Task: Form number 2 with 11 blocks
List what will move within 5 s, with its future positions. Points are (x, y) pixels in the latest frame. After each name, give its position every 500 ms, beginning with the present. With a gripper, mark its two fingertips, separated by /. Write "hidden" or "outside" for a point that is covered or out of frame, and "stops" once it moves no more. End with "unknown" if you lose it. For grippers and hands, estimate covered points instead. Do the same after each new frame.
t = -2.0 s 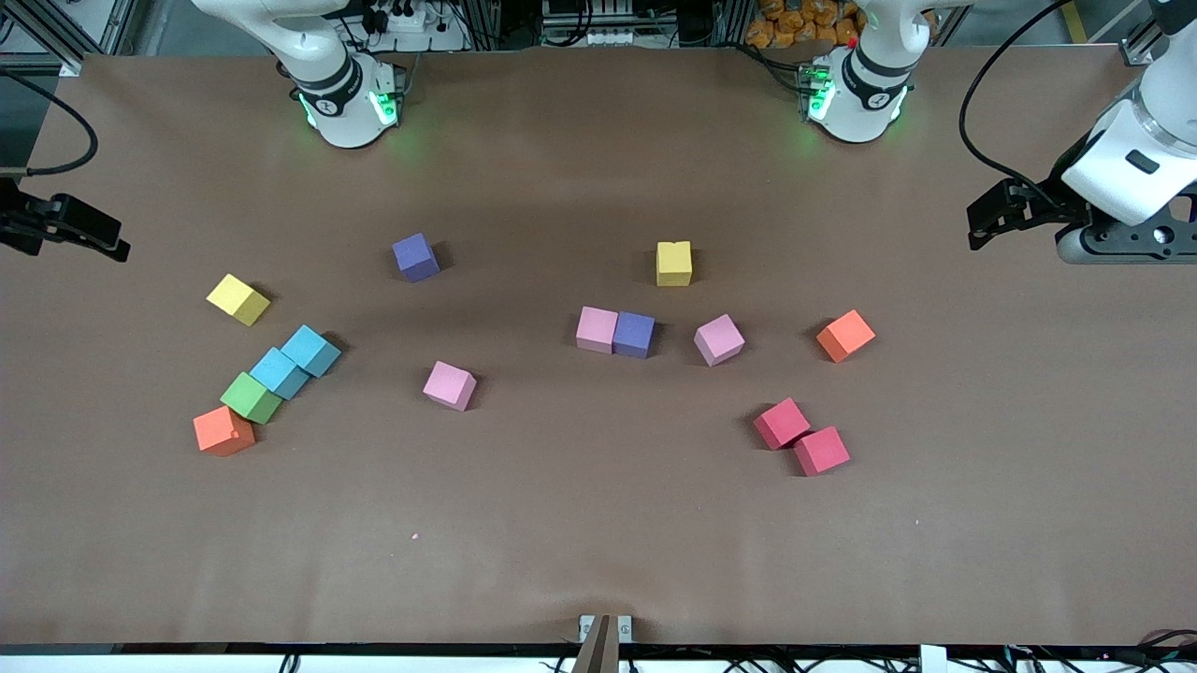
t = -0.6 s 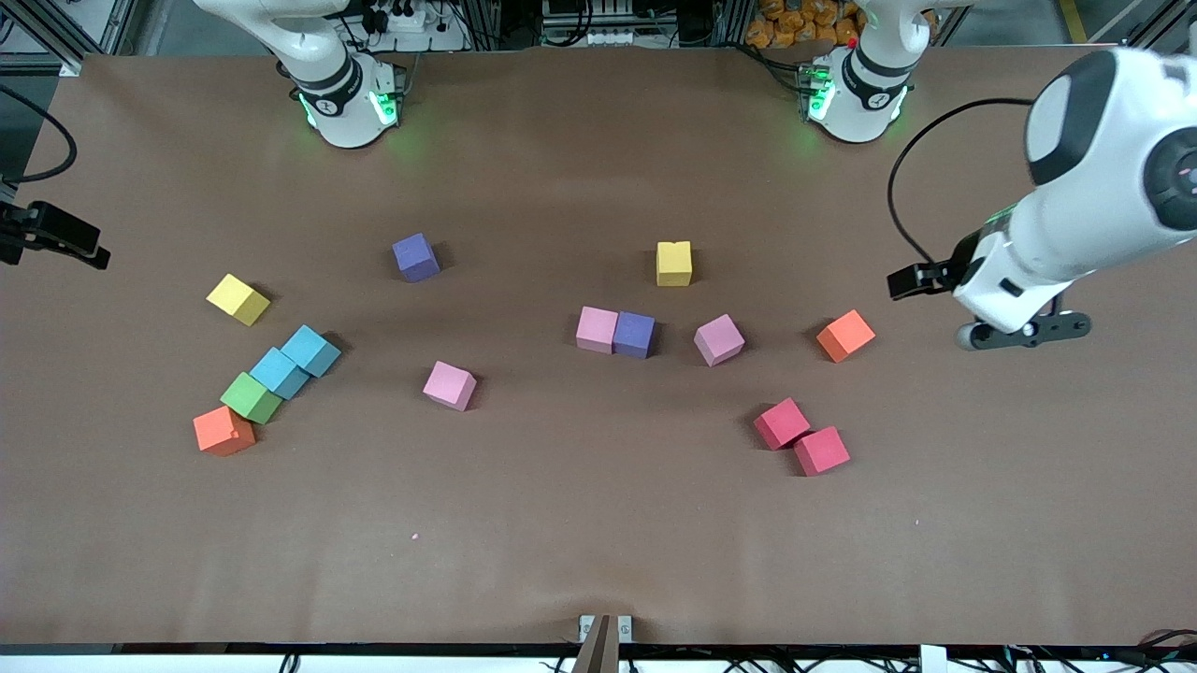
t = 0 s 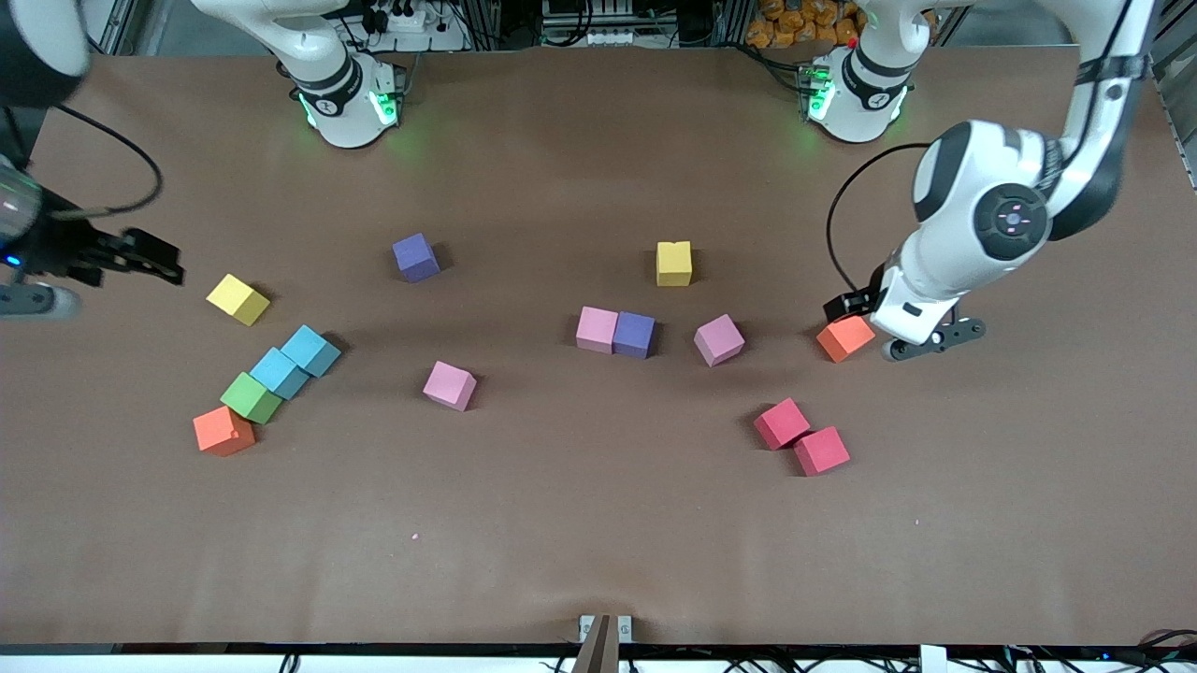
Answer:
orange block: (845, 335) (845, 335) (845, 335) (844, 336) (838, 336) (811, 323) (745, 292) (664, 255) (605, 220) (585, 219) (569, 223)
robot's left gripper: (836, 319)/(889, 303) (836, 334)/(878, 309) (826, 343)/(864, 316) (831, 346)/(868, 320) (837, 354)/(863, 335) (814, 346)/(838, 324) (741, 310)/(761, 284) (663, 270)/(677, 242) (607, 234)/(614, 205) (589, 228)/(590, 200) (572, 236)/(573, 208)
robot's right gripper: (106, 280)/(181, 279) (193, 322)/(261, 324) (283, 361)/(342, 371) (335, 371)/(389, 383) (376, 376)/(423, 393) (404, 379)/(449, 399) (424, 381)/(467, 401) (427, 382)/(469, 402) stops

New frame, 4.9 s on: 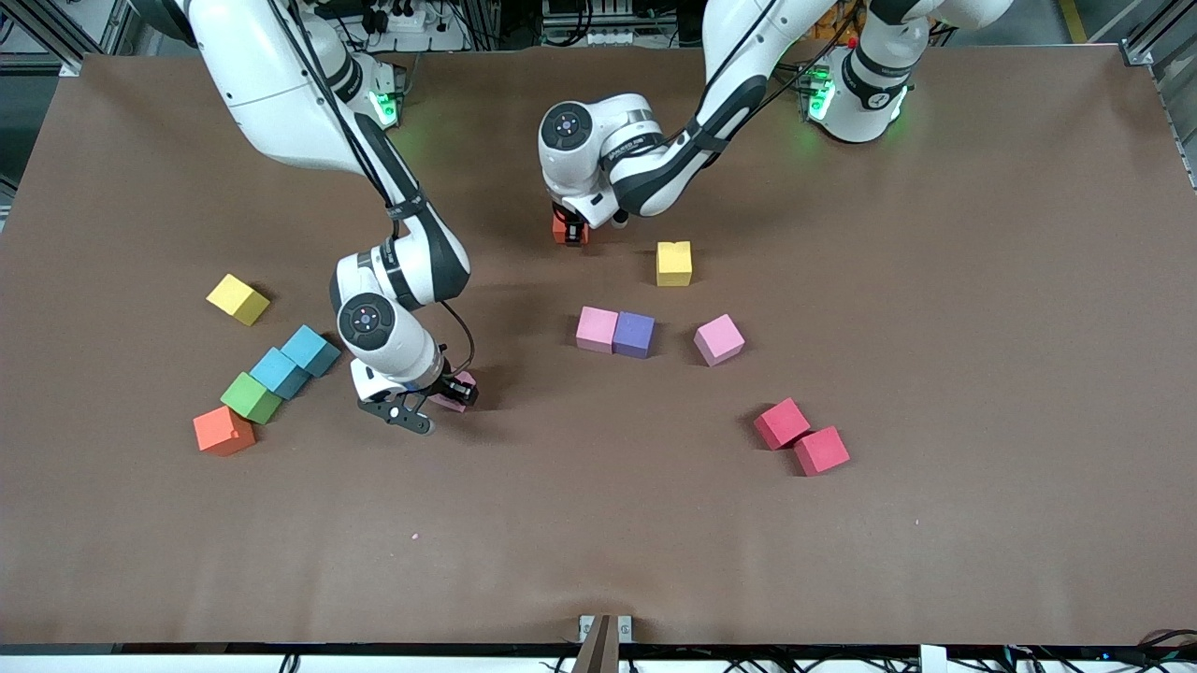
pink block: (449, 387) (439, 373) (423, 354) (386, 341) (408, 332) (444, 306) (486, 266) (508, 241) (523, 223) (527, 220) (531, 217)
pink block: (597, 329) (597, 329) (597, 329) (597, 329) (597, 329) (597, 329) (597, 329) (597, 329) (599, 324) (608, 311) (616, 297)
robot's left gripper: (575, 238)/(576, 211) (568, 235)/(570, 208) (568, 245)/(569, 203) (584, 266)/(582, 221) (593, 282)/(598, 237) (615, 336)/(623, 289) (609, 354)/(616, 307) (600, 349)/(608, 304) (600, 348)/(606, 311) (611, 350)/(614, 321) (622, 315)/(624, 287)
robot's right gripper: (435, 389)/(464, 400) (416, 375)/(450, 382) (405, 356)/(442, 355) (360, 350)/(396, 333) (368, 368)/(392, 339) (442, 321)/(456, 291) (487, 275)/(494, 246) (512, 245)/(520, 218) (517, 241)/(526, 216) (526, 235)/(534, 210) (533, 233)/(540, 208)

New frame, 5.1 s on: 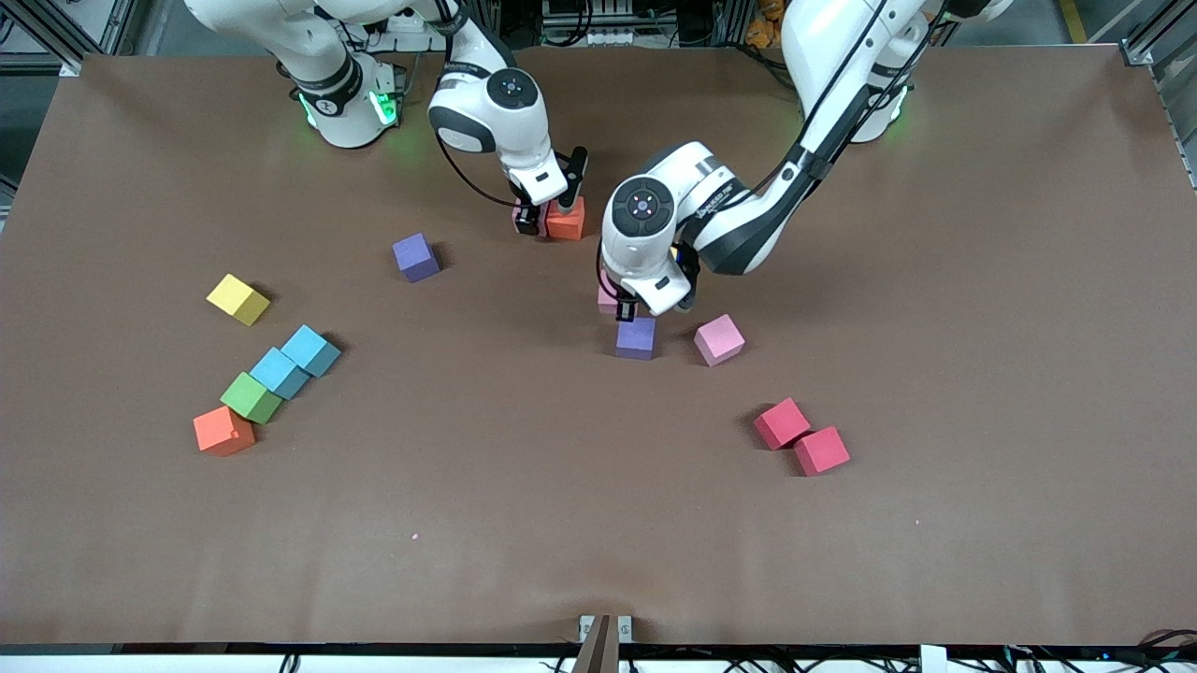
pink block: (617, 295) (624, 288) (624, 275) (619, 258) (615, 241) (608, 224) (602, 217) (599, 217) (596, 218) stops
robot's left gripper: (623, 311)/(626, 283) (633, 301)/(635, 272) (634, 298)/(634, 270) (629, 278)/(630, 251) (621, 260)/(623, 234) (615, 238)/(616, 213) (606, 229)/(608, 205) (604, 231)/(605, 207) (601, 234)/(603, 210) stops
robot's right gripper: (533, 233)/(541, 208) (534, 233)/(542, 208) (534, 234)/(542, 208) (533, 238)/(544, 201) (501, 231)/(512, 194) (458, 248)/(470, 209) (392, 280)/(410, 239) (368, 298)/(401, 262) (366, 290)/(408, 263) (371, 289)/(412, 262) (380, 276)/(422, 253)

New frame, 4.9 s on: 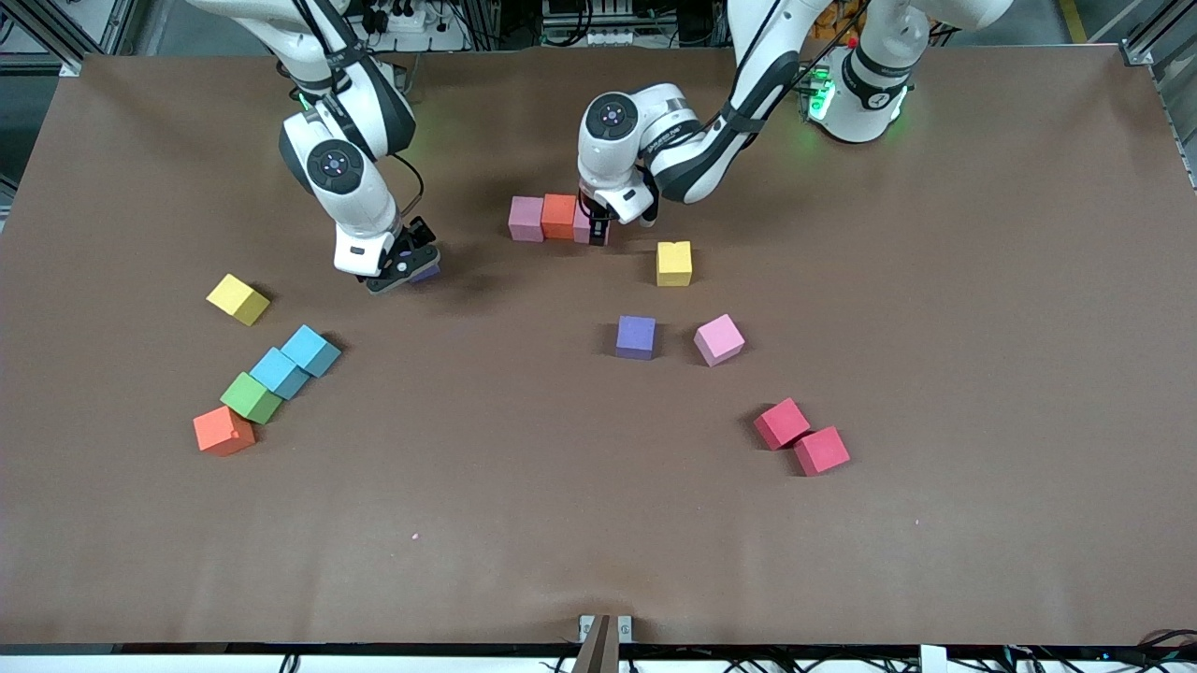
purple block: (415, 256) (415, 256) (415, 257) (413, 262) (411, 267) (441, 273) (496, 281) (547, 291) (573, 281) (580, 267) (582, 263)
robot's left gripper: (596, 239)/(598, 208) (601, 242)/(604, 199) (614, 252)/(616, 207) (649, 298)/(651, 251) (681, 336)/(684, 288) (670, 371)/(673, 323) (644, 355)/(647, 308) (646, 362)/(647, 316) (640, 362)/(642, 317) (641, 360)/(645, 325) (650, 374)/(655, 345)
robot's right gripper: (378, 277)/(420, 254) (387, 271)/(428, 249) (394, 269)/(434, 246) (402, 269)/(441, 247) (409, 272)/(434, 258) (421, 292)/(449, 279) (502, 284)/(533, 275) (545, 293)/(576, 289) (564, 282)/(593, 280) (568, 270)/(597, 270) (570, 268)/(598, 269)

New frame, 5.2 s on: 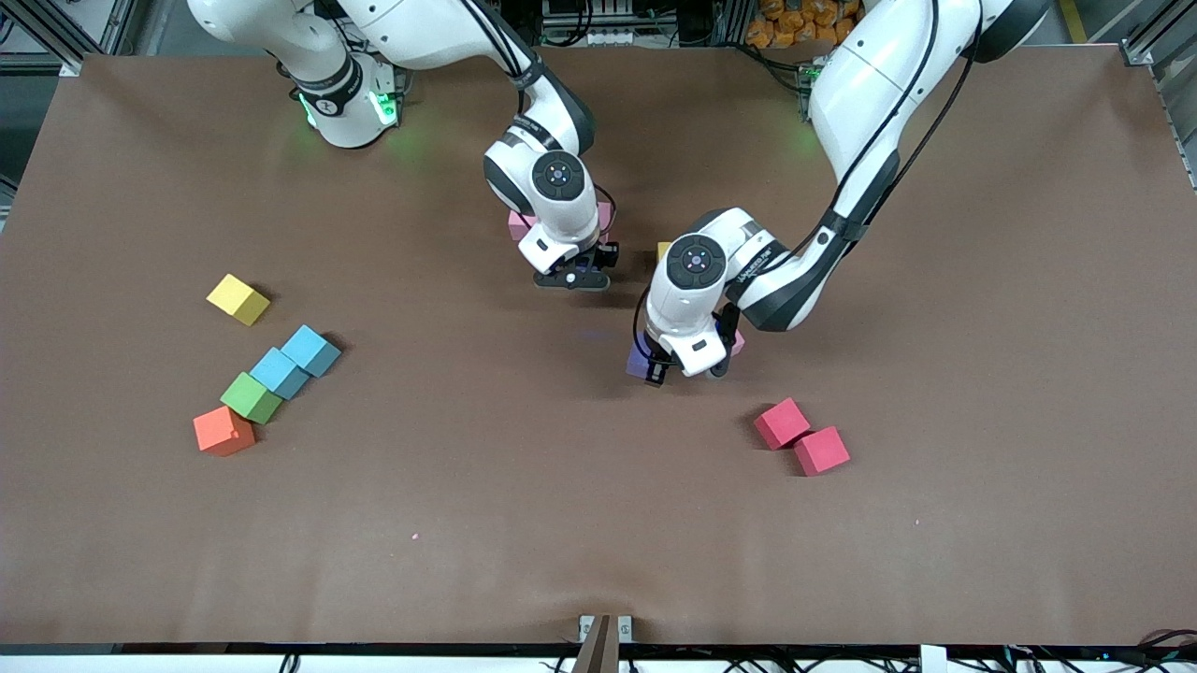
robot's left gripper: (653, 377)/(660, 349) (649, 374)/(664, 351) (648, 372)/(669, 353) (651, 364)/(675, 349) (648, 359)/(673, 346) (638, 355)/(666, 347) (606, 325)/(635, 323) (583, 321)/(611, 321) (573, 311)/(600, 312) (568, 304)/(595, 306) (567, 302)/(594, 304)
robot's right gripper: (569, 268)/(598, 269) (570, 265)/(598, 267) (571, 262)/(599, 265) (572, 260)/(601, 263) (561, 249)/(607, 252) (539, 219)/(591, 218) (401, 265)/(458, 258) (270, 311)/(328, 292) (202, 322)/(252, 290) (207, 325)/(242, 288) (206, 327)/(239, 290)

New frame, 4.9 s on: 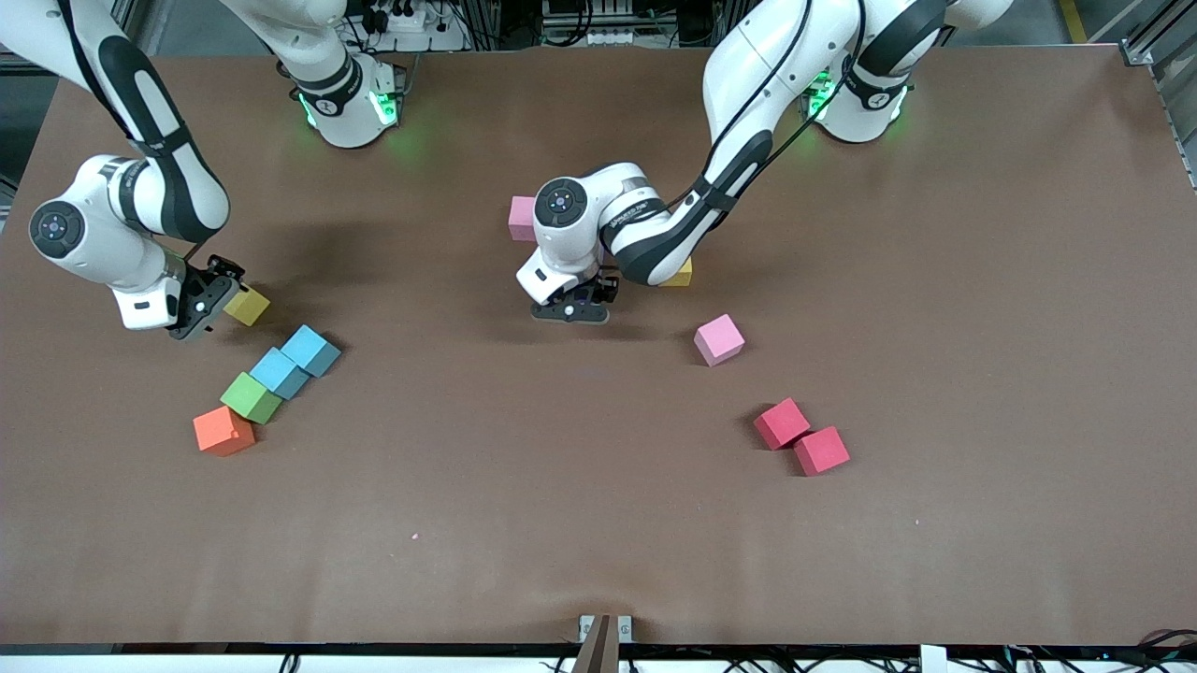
yellow block: (237, 299) (237, 299) (237, 299) (237, 302) (261, 323) (324, 334) (431, 325) (509, 318) (518, 315) (529, 301) (535, 293)
robot's left gripper: (567, 303)/(594, 304) (565, 301)/(598, 302) (552, 306)/(600, 305) (604, 341)/(654, 324) (672, 364)/(716, 338) (683, 360)/(725, 335) (685, 346)/(726, 322) (701, 356)/(742, 329) (698, 349)/(738, 324) (702, 350)/(733, 330) (710, 359)/(735, 343)
robot's right gripper: (206, 326)/(240, 290) (209, 321)/(241, 285) (211, 312)/(242, 275) (221, 318)/(250, 285) (231, 328)/(252, 304) (308, 352)/(340, 333) (454, 335)/(487, 328) (494, 329)/(520, 313) (502, 331)/(514, 305) (526, 314)/(531, 287) (533, 310)/(537, 284)

